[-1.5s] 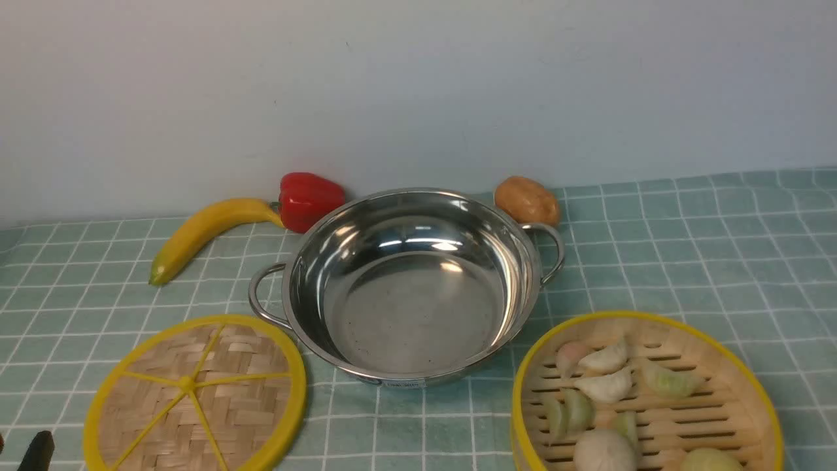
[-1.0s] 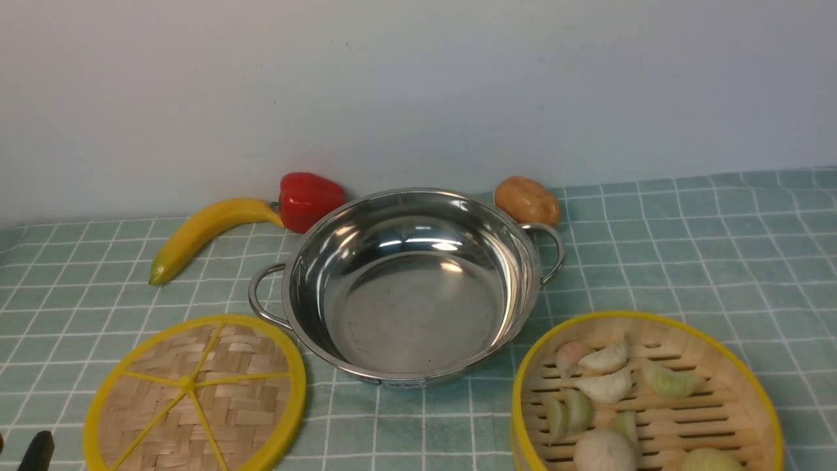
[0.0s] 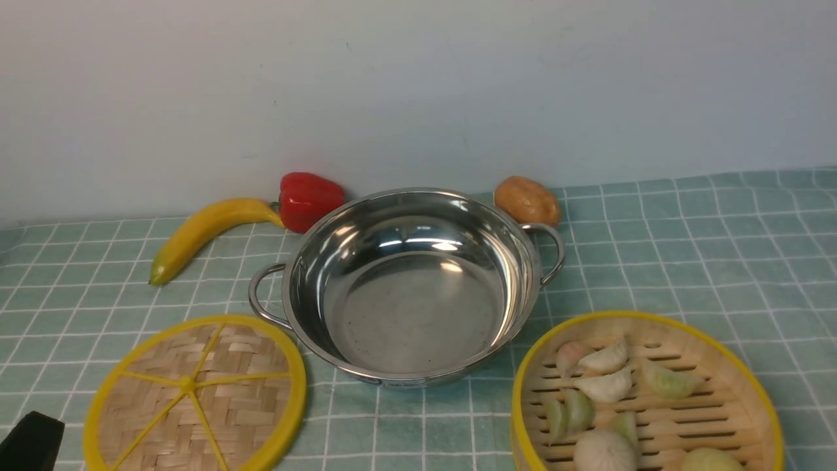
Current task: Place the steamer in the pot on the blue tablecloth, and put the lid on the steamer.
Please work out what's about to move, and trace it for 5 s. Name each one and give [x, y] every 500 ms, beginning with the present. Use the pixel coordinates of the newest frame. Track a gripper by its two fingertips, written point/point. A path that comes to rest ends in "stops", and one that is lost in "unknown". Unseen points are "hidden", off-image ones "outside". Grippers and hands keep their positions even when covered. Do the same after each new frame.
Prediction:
bamboo steamer with dumplings: [647, 419] [647, 419] [647, 419] [647, 419] [647, 419] [647, 419] [650, 420] [658, 423] [664, 396] [606, 278] [465, 251]
robot's left gripper: [29, 438]/[45, 424] [22, 434]/[27, 417] outside [150, 339]/[180, 339] [72, 415]/[98, 417] [63, 396]/[94, 396] [69, 386]/[102, 386] [73, 392]/[105, 392] stops
robot's right gripper: outside outside outside outside outside [784, 387]/[814, 387] [758, 411]/[786, 411] [760, 418]/[770, 418] [781, 392]/[791, 391] [694, 215]/[704, 214] [510, 181]/[518, 179]

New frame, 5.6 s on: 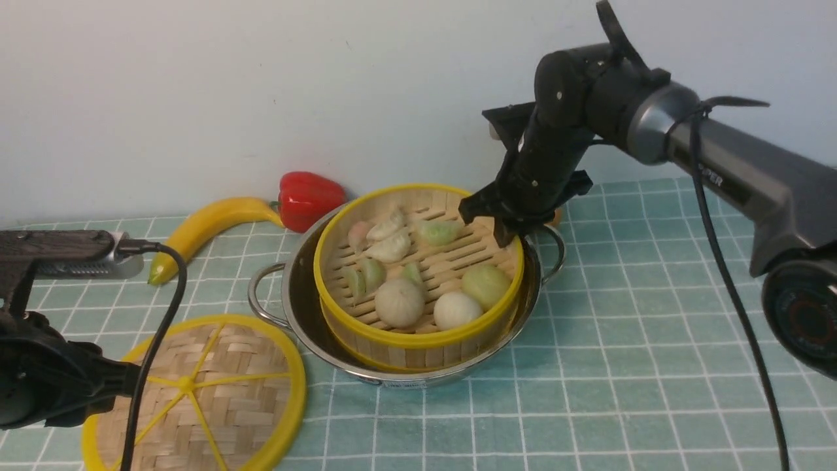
woven lid with yellow rim: [195, 400] [195, 400] [195, 400] [195, 400] [192, 360] [188, 294] [217, 253] [297, 251] [376, 249] [408, 238] [401, 243]
robot's left gripper: [73, 394]/[107, 394] [73, 394]/[107, 394] [85, 379]/[119, 380] [152, 360]/[180, 360] [175, 388]/[195, 387] [84, 326]/[101, 328] [303, 202]/[316, 208] [390, 199]/[401, 205] [400, 215]/[412, 220] [401, 215]/[412, 220] [389, 221]/[401, 227]
robot's right gripper: [501, 239]/[508, 238] [492, 251]/[499, 250] [478, 206]/[512, 200] outside outside outside outside outside outside outside outside

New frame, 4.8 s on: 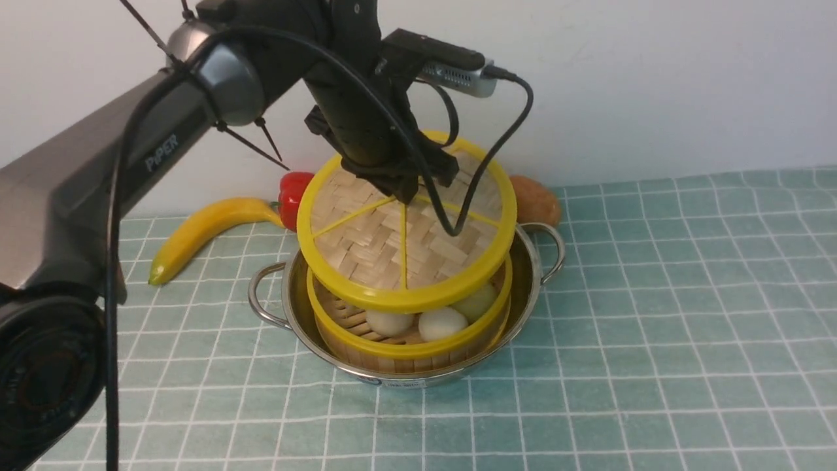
woven lid with yellow rim: [407, 221] [392, 275] [397, 270] [404, 270] stops
robot's left gripper: [396, 190]/[408, 195] [385, 237]/[396, 242] [387, 236]/[399, 242] [395, 228]/[406, 233] [400, 239]/[411, 244] [402, 241]/[413, 246] [375, 199]/[428, 225] outside outside [96, 328]/[96, 328] [75, 372]/[77, 374]

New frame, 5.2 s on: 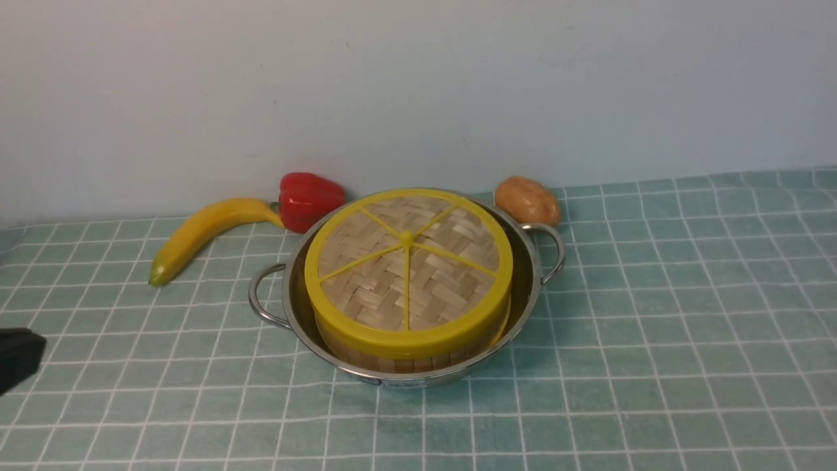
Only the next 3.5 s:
robot's left gripper: [26, 352]/[30, 355] [17, 462]/[29, 463] [14, 466]/[31, 467] [12, 465]/[33, 467] [10, 465]/[34, 467] stops

